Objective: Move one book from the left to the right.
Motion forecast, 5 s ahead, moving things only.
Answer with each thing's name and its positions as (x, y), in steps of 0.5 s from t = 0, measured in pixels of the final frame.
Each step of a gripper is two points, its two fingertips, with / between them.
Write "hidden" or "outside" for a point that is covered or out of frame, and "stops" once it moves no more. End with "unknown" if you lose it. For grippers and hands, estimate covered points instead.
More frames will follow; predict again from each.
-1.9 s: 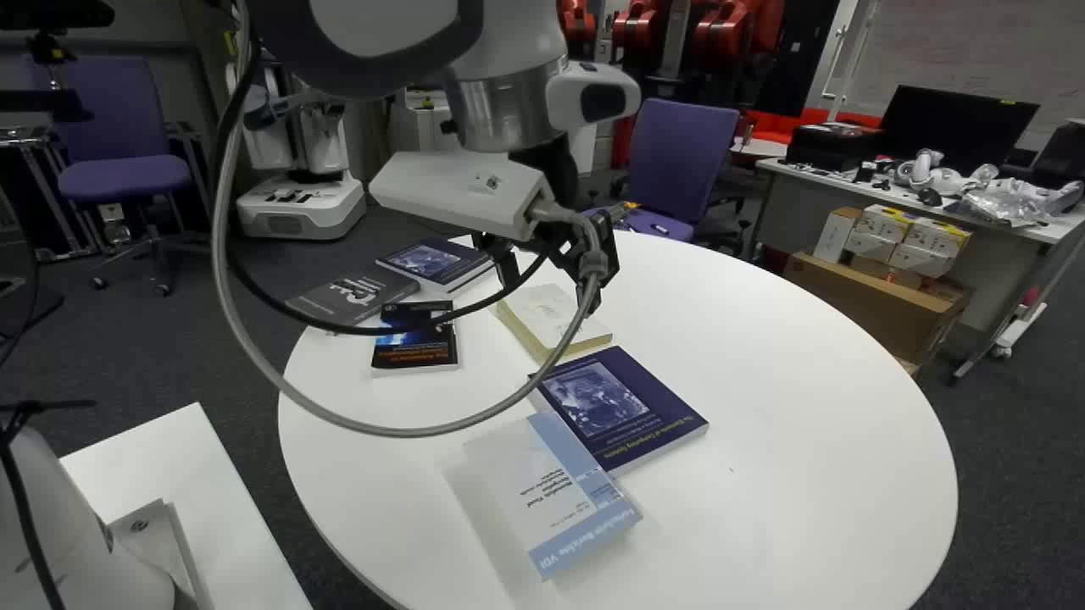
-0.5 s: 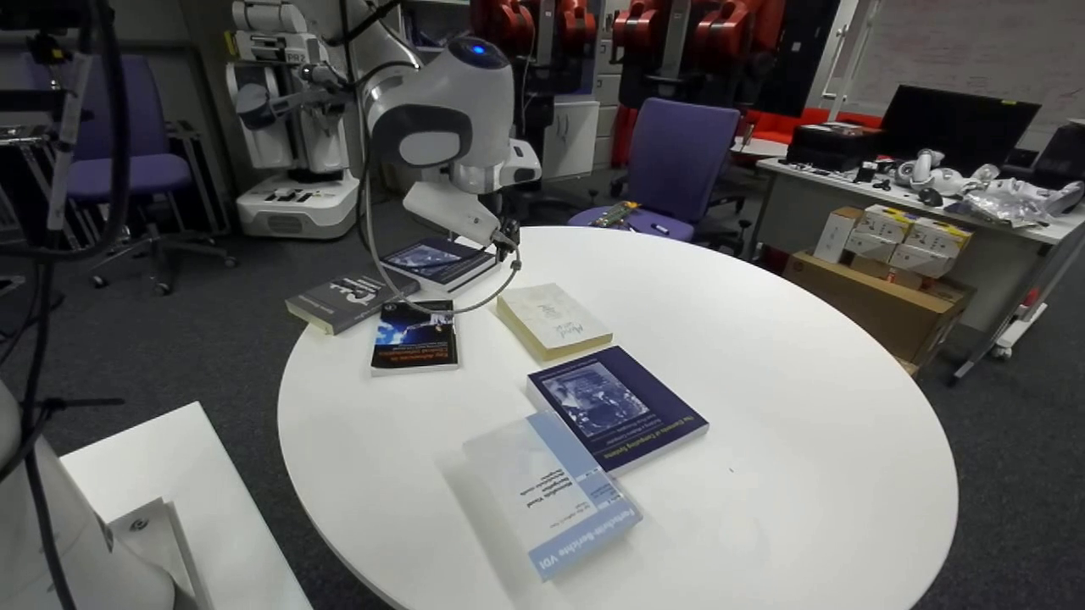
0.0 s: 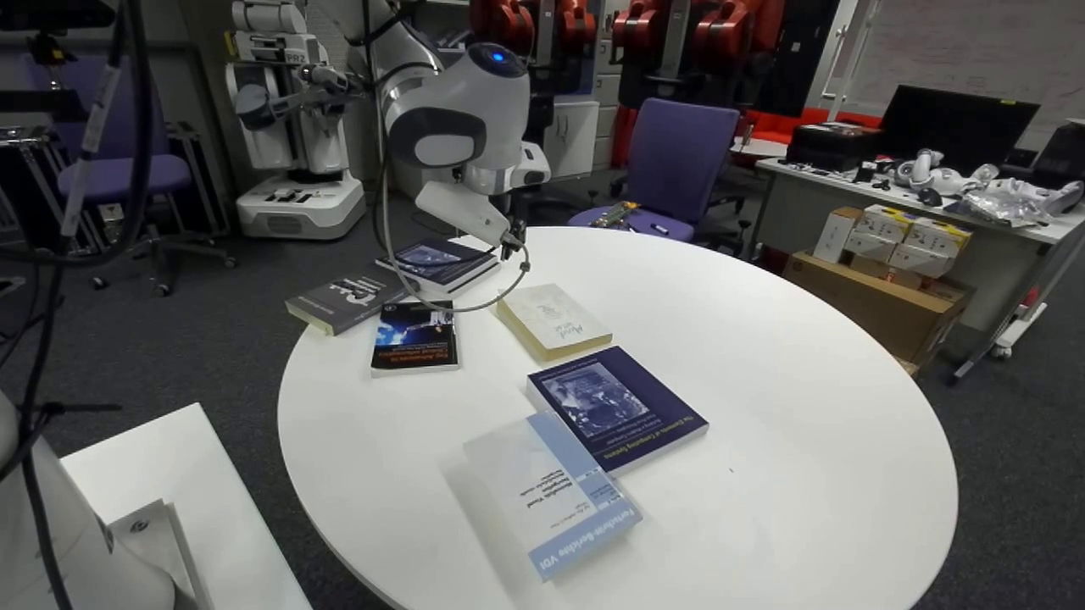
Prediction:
gripper: (505, 257)/(464, 237) (495, 265)/(456, 244) (448, 302)/(426, 273) (449, 302)/(440, 270) (453, 276)/(445, 242) (451, 277)/(444, 242) (446, 282)/(440, 247) (431, 299)/(426, 264) (436, 299)/(431, 265) (444, 298)/(440, 265) (446, 289)/(443, 273)

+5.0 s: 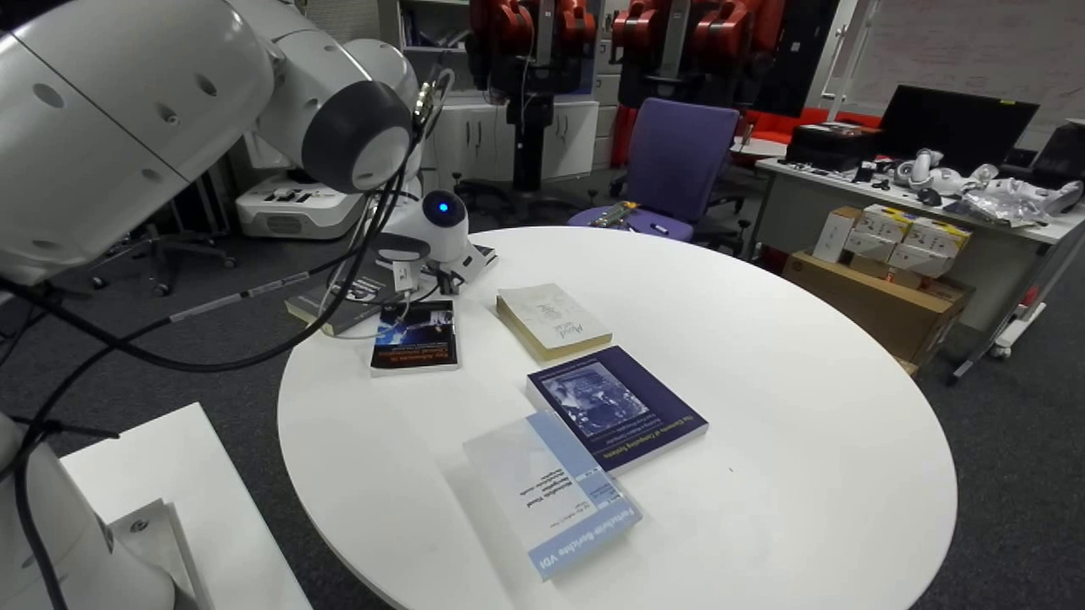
dark blue book with picture cover: (436, 259) (434, 256) (432, 252) (434, 248) (438, 244) (449, 244) (468, 247) (483, 254) (506, 258) (558, 270) (607, 287)
gripper: (446, 289)/(443, 273) (446, 279)/(445, 271) (441, 267)/(440, 260) (440, 246)/(438, 239) (452, 232)/(449, 224) (446, 226)/(443, 218) (469, 231)/(466, 223) (486, 233)/(484, 224) (502, 225)/(499, 215) (553, 231)/(552, 220) (604, 252)/(604, 240)

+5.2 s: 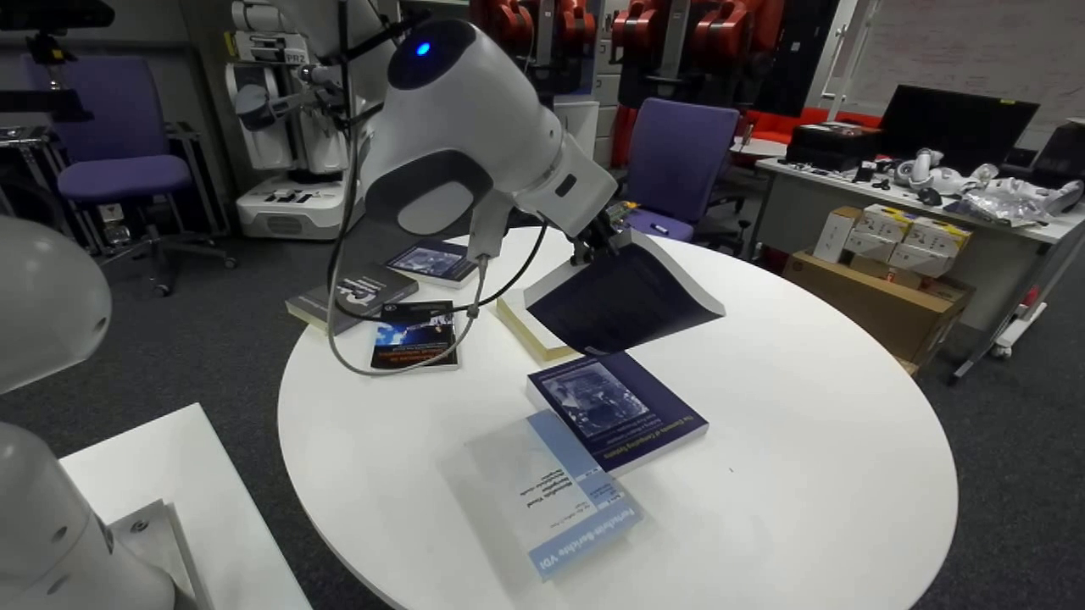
dark blue book with picture cover: (624, 293) (623, 272) (618, 292) (612, 333) (603, 363) (597, 370) stops
gripper: (616, 253)/(616, 240) (623, 222)/(623, 209) (634, 234)/(637, 220) (627, 295)/(632, 282) (608, 367)/(612, 355) (585, 433)/(589, 422) (540, 390)/(545, 355) (469, 348)/(466, 302) (457, 316)/(453, 271) (405, 286)/(400, 247) (438, 298)/(433, 262)

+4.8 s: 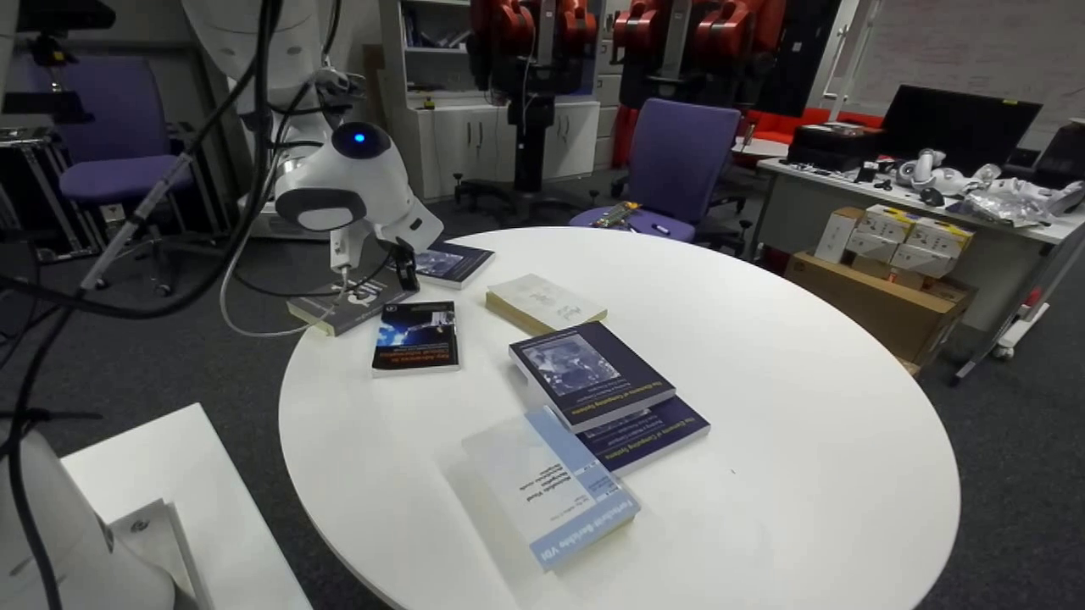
gripper: (414, 286)/(410, 250) (473, 344)/(468, 307) (474, 352)/(468, 315) (497, 366)/(483, 335) (506, 316)/(488, 288) (537, 321)/(503, 302) (539, 313)/(498, 303) (536, 321)/(494, 313) (533, 326)/(490, 319) (538, 339)/(495, 332) (558, 343)/(514, 337)

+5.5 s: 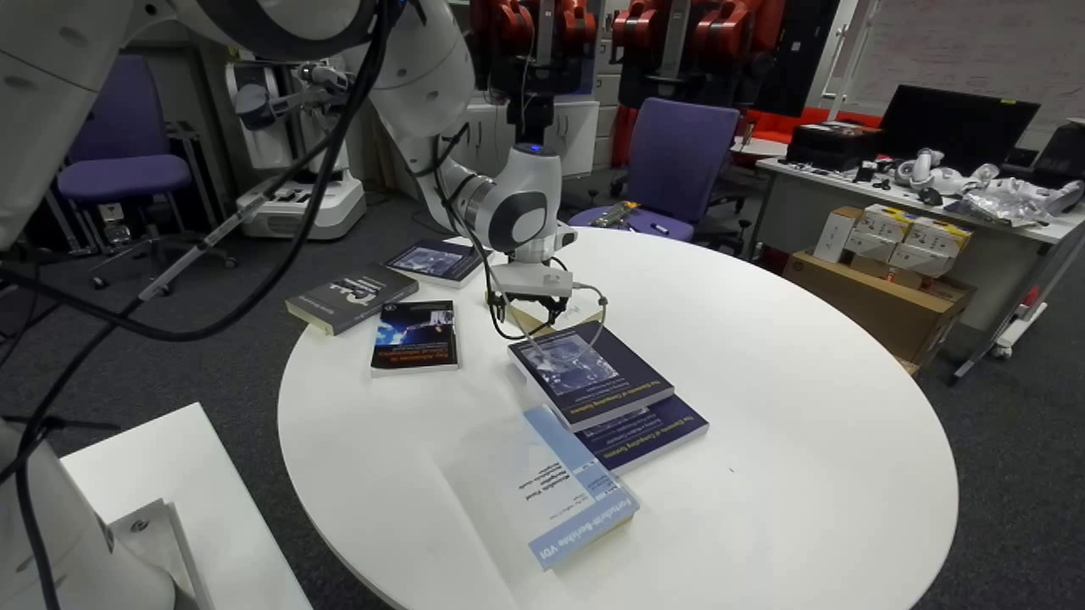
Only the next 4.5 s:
dark blue book with picture cover: (590, 371) (590, 371) (595, 376) (605, 383) (614, 390) (618, 396) stops
gripper: (549, 325)/(506, 321) (523, 331)/(481, 328) (541, 343)/(498, 341) (555, 344)/(511, 343) (562, 350)/(518, 348) (560, 359)/(515, 356) (554, 366)/(509, 363) (552, 371)/(507, 367) (550, 371)/(503, 367) (532, 322)/(488, 323)

